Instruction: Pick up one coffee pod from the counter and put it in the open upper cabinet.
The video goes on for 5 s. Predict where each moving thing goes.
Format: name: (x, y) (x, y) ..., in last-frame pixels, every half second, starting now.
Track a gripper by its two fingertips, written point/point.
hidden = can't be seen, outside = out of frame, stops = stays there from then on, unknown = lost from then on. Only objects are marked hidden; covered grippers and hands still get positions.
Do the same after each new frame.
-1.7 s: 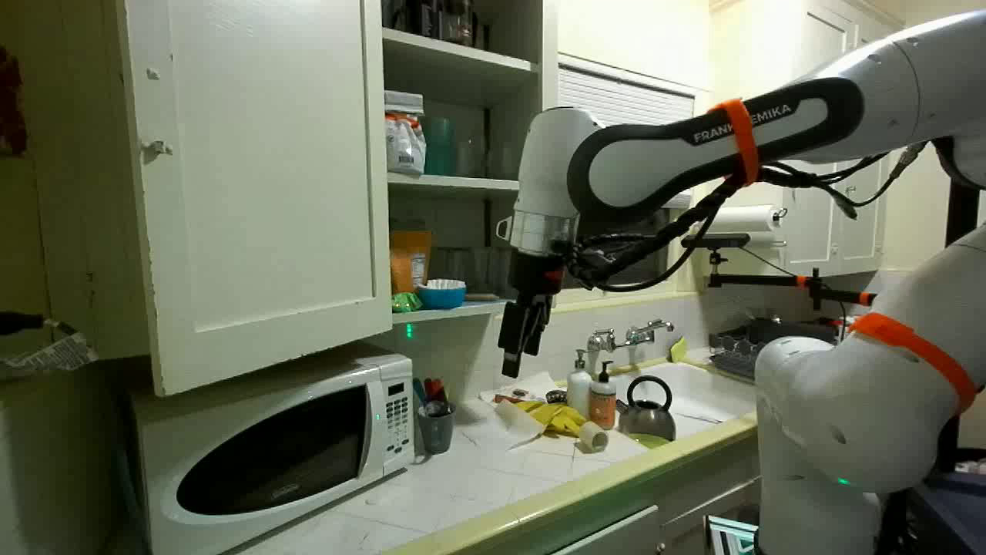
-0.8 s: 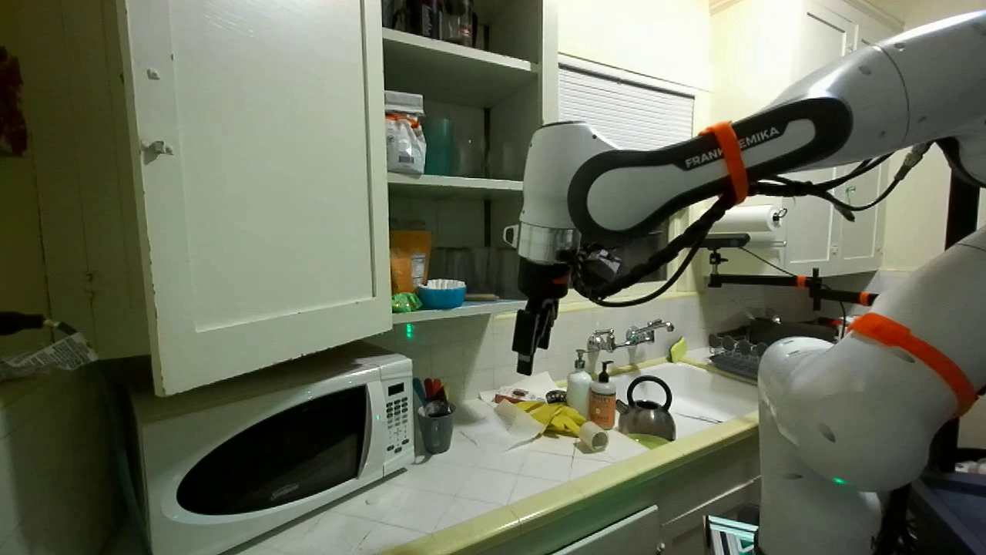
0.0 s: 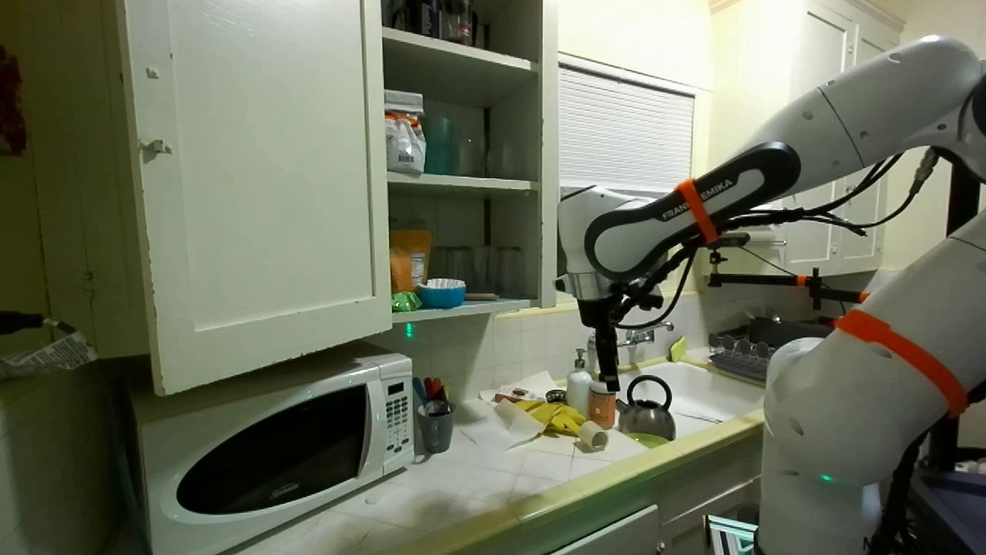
gripper: (613, 366)/(614, 390) (616, 369)/(617, 393) (621, 379)/(622, 404) (619, 372)/(622, 400) (631, 372)/(644, 399) (617, 374)/(631, 401) (610, 397)/(624, 424) (610, 401)/(627, 427) (605, 376)/(624, 401) (602, 385)/(618, 413) (593, 379)/(606, 408)

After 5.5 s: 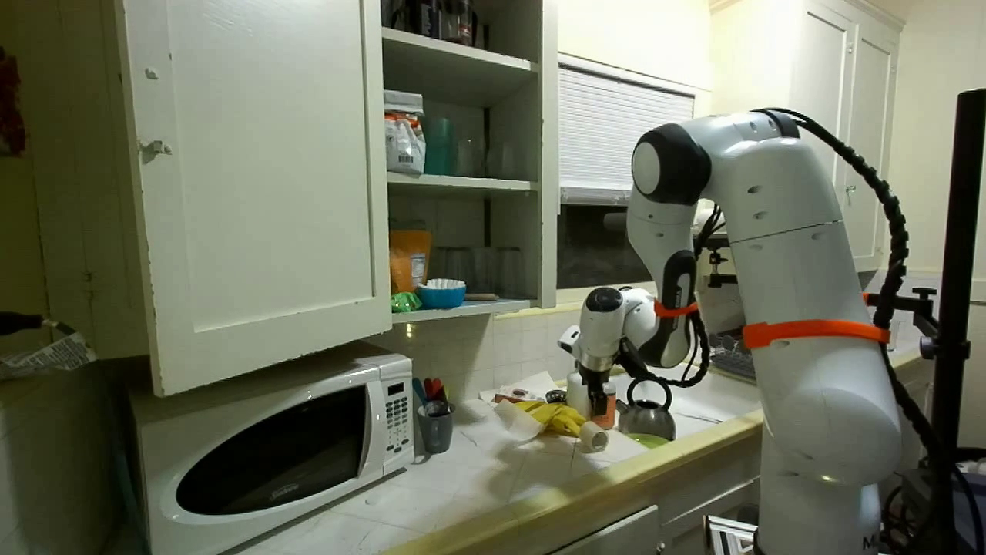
white coffee pod: (593, 436) (593, 436) (593, 436) (593, 436) (589, 435) (584, 433) (581, 433) (578, 428) (568, 406) (549, 364) (554, 336)
gripper: (585, 386)/(594, 415) (590, 407)/(601, 437) (582, 410)/(593, 439) (587, 417)/(597, 444) (585, 423)/(590, 435) (574, 415)/(584, 440) (571, 418)/(575, 430) (577, 419)/(579, 423) (563, 392)/(565, 396) (548, 352)/(549, 357) (555, 316)/(555, 321)

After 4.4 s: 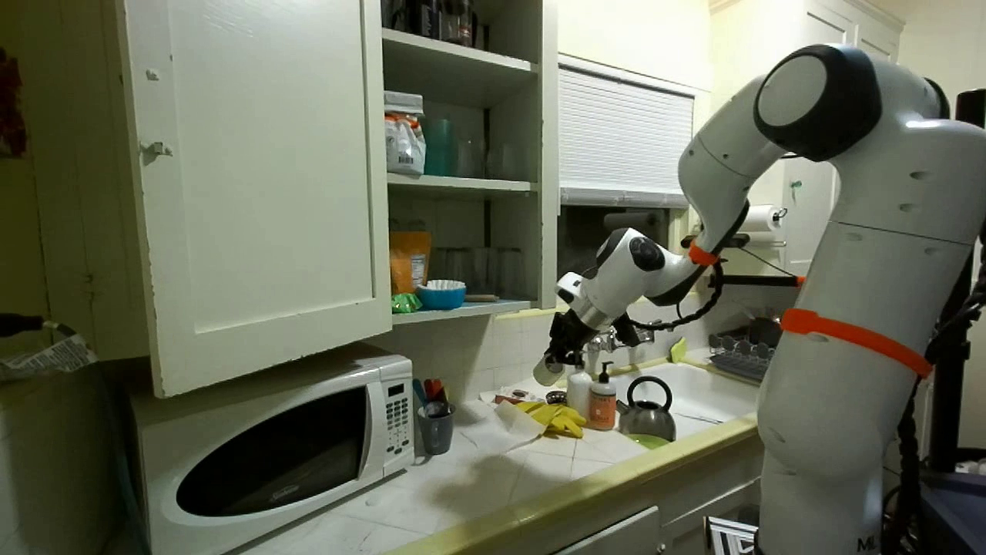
white coffee pod: (549, 370) (553, 341) (558, 313) (545, 287) (534, 246) (523, 205) (516, 151) (515, 150) (491, 136) (477, 136) (476, 143)
gripper: (547, 357)/(549, 362) (553, 324)/(553, 329) (562, 302)/(562, 307) (543, 268)/(542, 273) (534, 206)/(531, 212) (531, 202)/(528, 207) (528, 140)/(524, 145) (529, 138)/(525, 143) (506, 127)/(501, 131) (491, 127)/(487, 131) (489, 137)/(485, 140)

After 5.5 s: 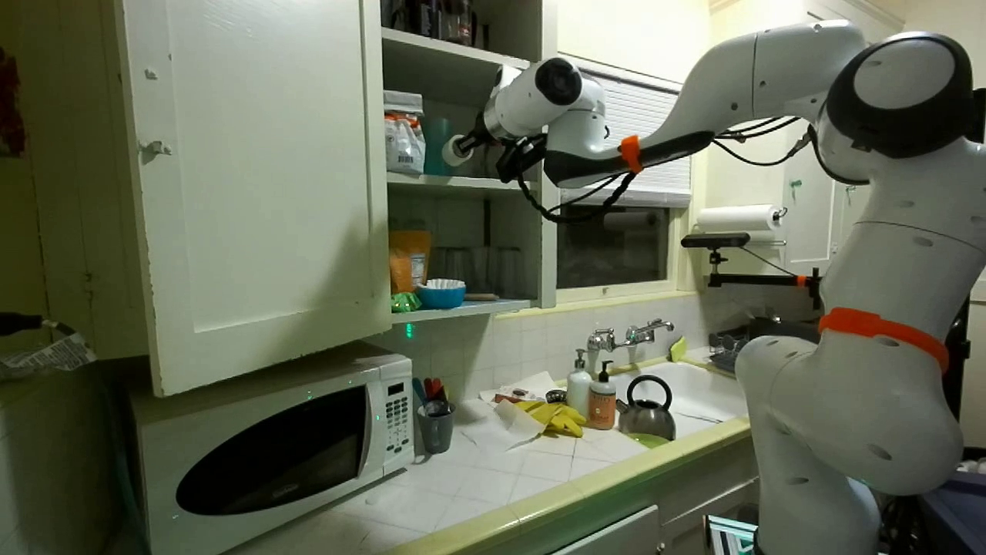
white coffee pod: (456, 151) (448, 160) (447, 162) (440, 162) (437, 163) stops
teal plastic cup: (439, 146) (435, 146) (427, 146) (418, 146) hidden hidden hidden hidden hidden hidden hidden
gripper: (470, 143)/(466, 146) (460, 156)/(456, 158) (458, 158)/(454, 160) (452, 160)/(448, 162) (447, 161)/(443, 162) (449, 161)/(438, 166) (458, 153)/(432, 167) (467, 145)/(440, 161) (489, 150)/(466, 170) (483, 191)/(465, 209) (508, 248)/(500, 266)

